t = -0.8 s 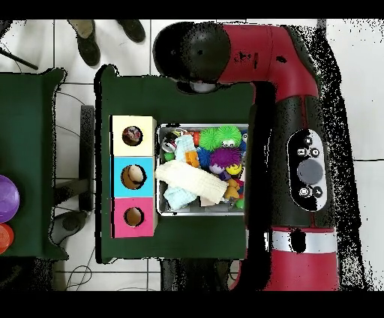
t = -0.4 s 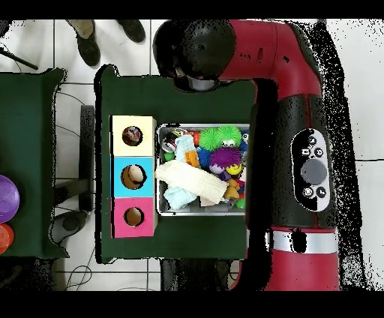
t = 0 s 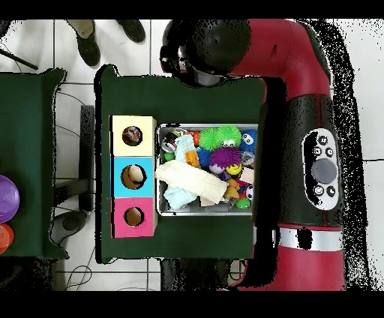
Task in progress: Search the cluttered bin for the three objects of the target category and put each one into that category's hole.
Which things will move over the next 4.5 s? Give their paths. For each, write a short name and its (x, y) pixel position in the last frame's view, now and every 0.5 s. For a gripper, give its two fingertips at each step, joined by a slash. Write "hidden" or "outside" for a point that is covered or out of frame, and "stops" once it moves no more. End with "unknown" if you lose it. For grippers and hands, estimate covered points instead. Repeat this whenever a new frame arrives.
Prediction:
gripper: (189, 63)/(205, 62) (203, 69)/(218, 69) (207, 73)/(222, 74) (210, 57)/(225, 57) (206, 53)/(220, 54) (199, 55)/(213, 55) (193, 63)/(208, 63) (197, 63)/(212, 63) (214, 78)/(230, 78) (216, 93)/(232, 93)

